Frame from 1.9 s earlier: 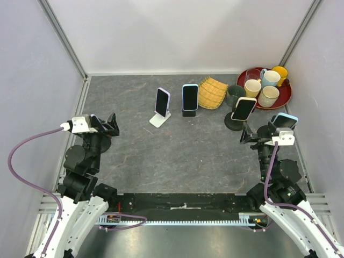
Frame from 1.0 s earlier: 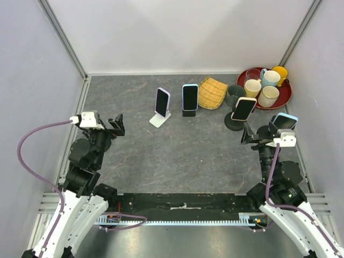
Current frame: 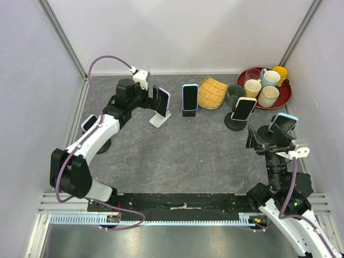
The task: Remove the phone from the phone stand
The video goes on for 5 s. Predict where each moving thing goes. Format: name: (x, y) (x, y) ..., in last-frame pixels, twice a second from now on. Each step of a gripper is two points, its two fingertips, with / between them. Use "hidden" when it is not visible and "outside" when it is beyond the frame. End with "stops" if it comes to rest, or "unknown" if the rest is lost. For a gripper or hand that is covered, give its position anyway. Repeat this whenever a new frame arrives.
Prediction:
lavender-cased phone: (162, 103) (162, 103) (162, 103) (162, 103) (160, 98) (162, 106) (172, 134) (173, 147) (176, 145) (175, 143) (173, 139)
robot's left gripper: (145, 94)/(161, 99) (155, 90)/(170, 96) (158, 90)/(171, 97) (159, 92)/(171, 98) (157, 90)/(169, 98) (154, 84)/(168, 90) (167, 118)/(180, 122) (167, 138)/(181, 142) (172, 133)/(186, 135) (170, 132)/(184, 134) (167, 130)/(180, 130)

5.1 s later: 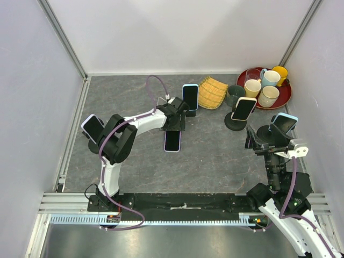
light blue-cased phone: (190, 97) (190, 97) (190, 97) (190, 97) (190, 97) (190, 97) (190, 97) (190, 97) (189, 95) (187, 90) (197, 120)
robot's left gripper: (167, 129)/(181, 130) (168, 120)/(185, 119) (139, 93)/(159, 93) (110, 112)/(132, 114) (109, 112)/(130, 114) (110, 112)/(131, 114) (110, 112)/(131, 114) (112, 112)/(133, 115) (112, 112)/(133, 115) (113, 112)/(133, 115) (115, 113)/(135, 115)
robot's right gripper: (247, 125)/(269, 123) (239, 125)/(261, 121) (219, 119)/(239, 114) (193, 108)/(211, 103) (186, 94)/(204, 92) (180, 82)/(198, 81) (182, 83)/(200, 82) (183, 88)/(201, 87) (183, 88)/(198, 87) (182, 81)/(198, 79) (192, 99)/(209, 96)

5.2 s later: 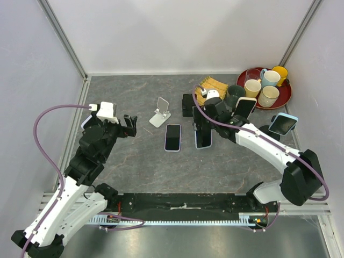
light blue-cased phone: (203, 135) (196, 144) (191, 143) (190, 139) stops
robot's left gripper: (116, 113)/(136, 116) (117, 113)/(137, 116) (117, 113)/(137, 116) (117, 113)/(137, 116) (117, 113)/(137, 116) (117, 113)/(137, 116) (114, 114)/(134, 115) (86, 120)/(106, 114) (75, 126)/(90, 114) (86, 122)/(99, 113) (93, 124)/(103, 118)
robot's right gripper: (194, 123)/(209, 120) (187, 134)/(201, 134) (184, 131)/(198, 133) (184, 126)/(198, 127) (184, 126)/(199, 127) (183, 120)/(200, 121) (190, 108)/(208, 107) (191, 126)/(208, 122) (190, 135)/(205, 129) stops

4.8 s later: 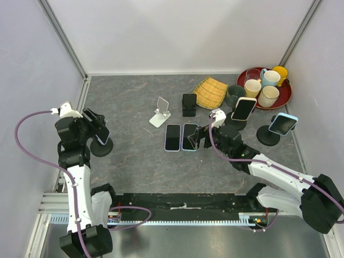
lavender-cased phone: (99, 130) (99, 131) (111, 130) (137, 128) (150, 126) (150, 126) (149, 126) hidden hidden hidden hidden
black round-base phone stand: (100, 141) (101, 142) (110, 142) (133, 140) (145, 139) (145, 139) (145, 139) (145, 139) (145, 139) (145, 139) (149, 141)
robot's left gripper: (91, 123)/(103, 116) (93, 124)/(101, 121) (102, 121)/(103, 121) (135, 120)/(137, 120) (149, 118)/(151, 118) (146, 117)/(157, 117) (135, 111)/(151, 108) (107, 124)/(121, 118) (104, 129)/(119, 124) (107, 128)/(122, 124) (119, 127)/(133, 127)
robot's right gripper: (188, 137)/(203, 130) (188, 137)/(203, 130) (188, 136)/(203, 130) (189, 137)/(204, 131) (191, 139)/(206, 133) (192, 139)/(207, 133) (188, 133)/(204, 126) (154, 132)/(171, 122) (136, 125)/(155, 117) (142, 122)/(152, 119) (151, 122)/(153, 121)

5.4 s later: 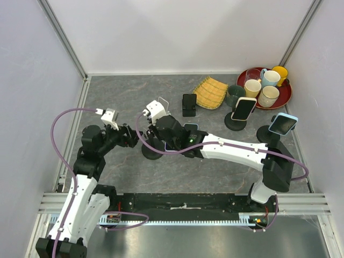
lavender-cased phone: (155, 127) (156, 127) (156, 127) (156, 127) (156, 127) (156, 127) (156, 127) (156, 127) (157, 126) (158, 126) (162, 127)
robot's left gripper: (129, 128)/(142, 132) (143, 131)/(154, 140) (146, 127)/(156, 138) (155, 133)/(158, 137) stops
robot's right gripper: (156, 124)/(157, 122) (156, 125)/(157, 124) (156, 126)/(158, 125) (156, 126)/(158, 124) (156, 126)/(158, 124) (154, 127)/(158, 124) (154, 126)/(157, 124) (153, 122)/(156, 120) (154, 120)/(156, 118) (152, 118)/(154, 116) (158, 118)/(159, 117)

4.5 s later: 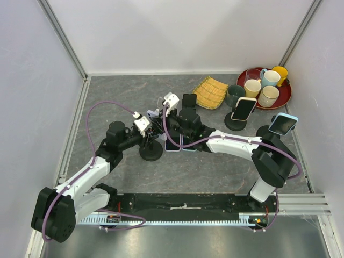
lavender-cased phone: (158, 126) (163, 127) (176, 126) (200, 134) (214, 139) (211, 137) stops
black round-base phone stand: (152, 144) (151, 146) (147, 144) (139, 140) (133, 138) (133, 139) (133, 139) (133, 139) (133, 139) (133, 140) (131, 123)
robot's left gripper: (156, 132)/(159, 136) (156, 134)/(159, 139) (152, 133)/(155, 138) (136, 126)/(141, 129) (132, 126)/(138, 129) (132, 127)/(137, 130) (132, 127)/(137, 130) (132, 127)/(137, 130) (132, 127)/(138, 130) (132, 127)/(137, 130) (126, 113)/(131, 113)
robot's right gripper: (153, 117)/(154, 116) (158, 119)/(159, 117) (171, 115)/(172, 114) (200, 124)/(203, 123) (211, 126)/(213, 125) (210, 125)/(212, 124) (205, 128)/(209, 127) (202, 128)/(210, 127) (202, 126)/(212, 126) (196, 120)/(214, 120) (203, 124)/(220, 123)

